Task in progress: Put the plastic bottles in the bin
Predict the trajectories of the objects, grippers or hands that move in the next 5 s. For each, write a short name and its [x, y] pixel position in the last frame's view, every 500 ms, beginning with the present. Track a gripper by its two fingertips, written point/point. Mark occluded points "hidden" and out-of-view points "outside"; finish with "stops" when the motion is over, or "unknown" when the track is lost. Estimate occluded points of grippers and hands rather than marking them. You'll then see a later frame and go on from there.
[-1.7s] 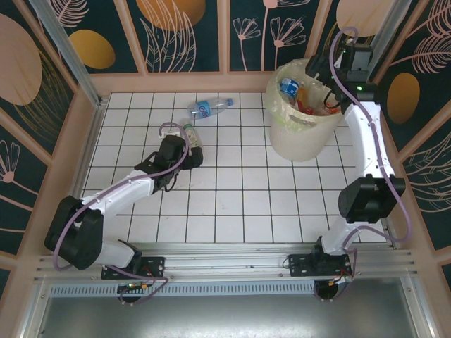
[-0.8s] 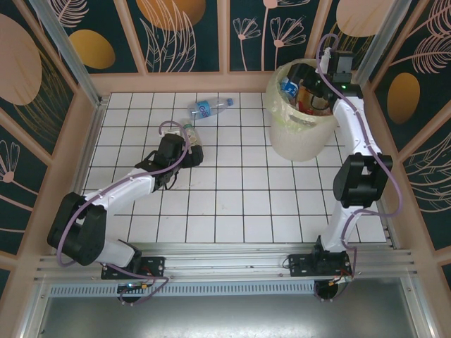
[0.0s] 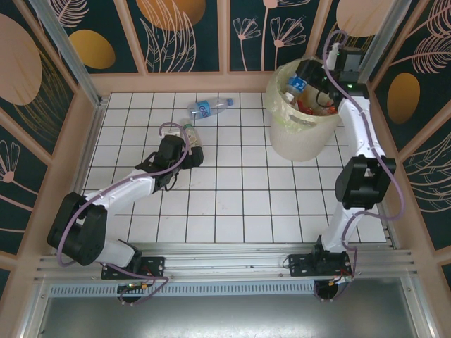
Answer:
white-capped bottle with blue label: [298, 82] [305, 87] [312, 91] [316, 94] stops
clear bottle with green neck band: [192, 138] [192, 138] [192, 138] [193, 138] [193, 138] [194, 139] [196, 141] [204, 145] [227, 149] [231, 150] [249, 139]
robot's left gripper: [173, 155]/[197, 152] [173, 155]/[197, 152] [174, 154]/[197, 151] [171, 151]/[194, 147] [177, 141]/[199, 136] [179, 145]/[199, 139] [184, 147]/[198, 144] [196, 152]/[208, 150] [221, 158]/[231, 160] [228, 161]/[236, 163] [222, 158]/[237, 163]
robot's right gripper: [299, 68]/[309, 74] [320, 69]/[332, 75] [309, 81]/[325, 88] [317, 69]/[337, 77] [306, 86]/[327, 91] [285, 121]/[305, 120] [291, 131]/[312, 133] [265, 138]/[279, 144] [235, 137]/[248, 144] [231, 135]/[238, 138] [240, 128]/[246, 131]

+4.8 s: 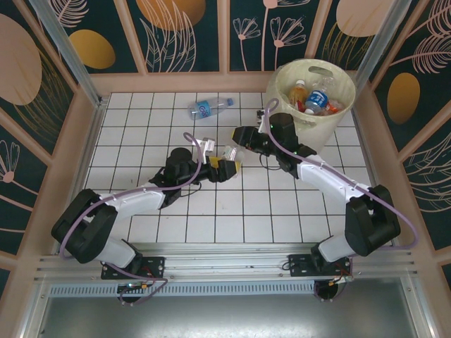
clear bottle with green neck band: [234, 151] [271, 118] [307, 73] [305, 81] [300, 81] [295, 82] stops
robot's left gripper: [225, 161]/[239, 164] [215, 155]/[231, 165] [208, 156]/[226, 165] [201, 157]/[221, 165] [199, 156]/[219, 164] [198, 155]/[219, 162] [190, 141]/[213, 145] [190, 114]/[213, 120] [189, 104]/[209, 113] [190, 104]/[208, 114] [198, 115]/[215, 123]
robot's right gripper: [232, 134]/[239, 137] [279, 90]/[286, 93] [316, 48]/[324, 52] [310, 58]/[319, 62] [309, 58]/[324, 66] [320, 58]/[342, 67] [292, 87]/[315, 90] [257, 144]/[273, 142] [248, 162]/[262, 161] stops

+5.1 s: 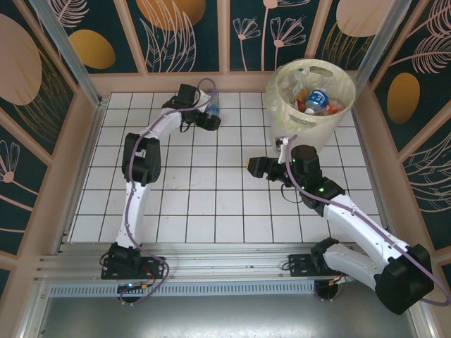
blue-capped bottle with light blue label: [212, 106] [218, 107] [217, 104] [215, 101] [215, 100] [214, 101] [214, 101] [215, 101] [216, 109] [221, 133] [222, 153]
robot's left gripper: [201, 116]/[216, 123] [198, 101]/[216, 107] [197, 103]/[216, 103] [195, 104]/[214, 109] [201, 115]/[216, 118] [202, 114]/[215, 116] [202, 116]/[214, 117] [207, 116]/[214, 116] [208, 125]/[214, 125] [212, 153]/[219, 153] [207, 179]/[215, 179]

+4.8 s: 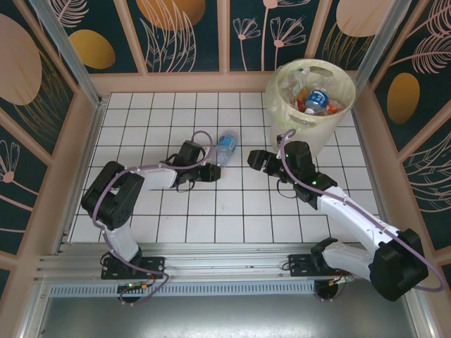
blue-capped bottle with light blue label: [224, 151] [219, 156] [220, 156] [220, 156] [220, 156] [221, 156] [222, 156] [226, 156] [234, 156] [243, 156] [248, 156]
robot's left gripper: [212, 173]/[219, 173] [203, 178]/[219, 178] [198, 161]/[219, 165] [202, 153]/[222, 162] [206, 150]/[226, 159] [205, 157]/[225, 165] [208, 167]/[223, 173] [217, 167]/[227, 171] [234, 167]/[242, 171] [239, 170]/[246, 173] [243, 172]/[251, 176]
robot's right gripper: [250, 155]/[266, 160] [250, 155]/[265, 160] [250, 156]/[266, 160] [251, 157]/[267, 161] [255, 160]/[271, 163] [255, 160]/[271, 164] [255, 161]/[271, 165] [254, 164]/[269, 169] [244, 156]/[258, 163] [244, 147]/[258, 155] [246, 144]/[256, 151]

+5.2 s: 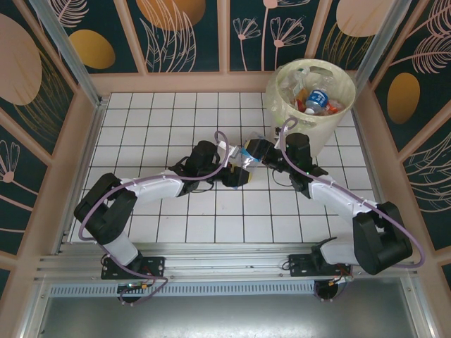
blue-capped bottle with light blue label: [249, 156] [251, 155] [265, 165] [299, 126] [330, 93] [348, 74] [339, 78] [339, 82] [348, 92] [341, 94] [335, 95]
robot's left gripper: [243, 172]/[251, 176] [240, 168]/[254, 175] [224, 148]/[242, 163] [209, 140]/[229, 159] [209, 142]/[229, 160] [211, 145]/[231, 162] stops
robot's right gripper: [247, 145]/[255, 151] [249, 144]/[257, 149] [264, 150]/[274, 154] [292, 127]/[306, 129] [326, 77]/[345, 82] [349, 60]/[367, 67] [336, 66]/[352, 72] [337, 68]/[352, 75] [351, 75]/[362, 85] [340, 78]/[348, 88] [337, 77]/[349, 89]

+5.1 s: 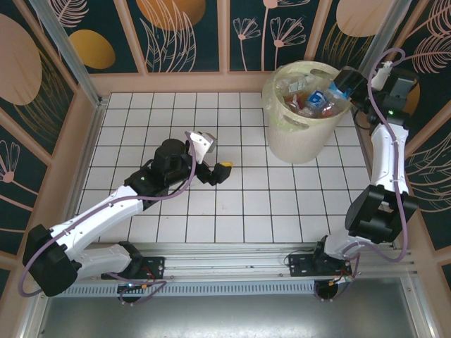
white-capped bottle with blue label: [318, 98] [318, 99] [318, 99] [317, 99] [317, 99] [316, 99] [316, 100] [317, 102] [318, 105] stops
blue-capped bottle with light blue label: [333, 96] [326, 92] [320, 92] [314, 90] [311, 94] [308, 95] [309, 95] [308, 99] [308, 104] [308, 106] [309, 101]
robot's right gripper: [337, 77]/[350, 89] [345, 64]/[364, 75] [317, 73]/[330, 78] [318, 64]/[336, 71] [307, 72]/[319, 75] [305, 77]/[318, 79] [305, 76]/[324, 80] [293, 71]/[310, 73] [292, 83]/[308, 82] [294, 78]/[313, 79] [332, 86]/[355, 98]

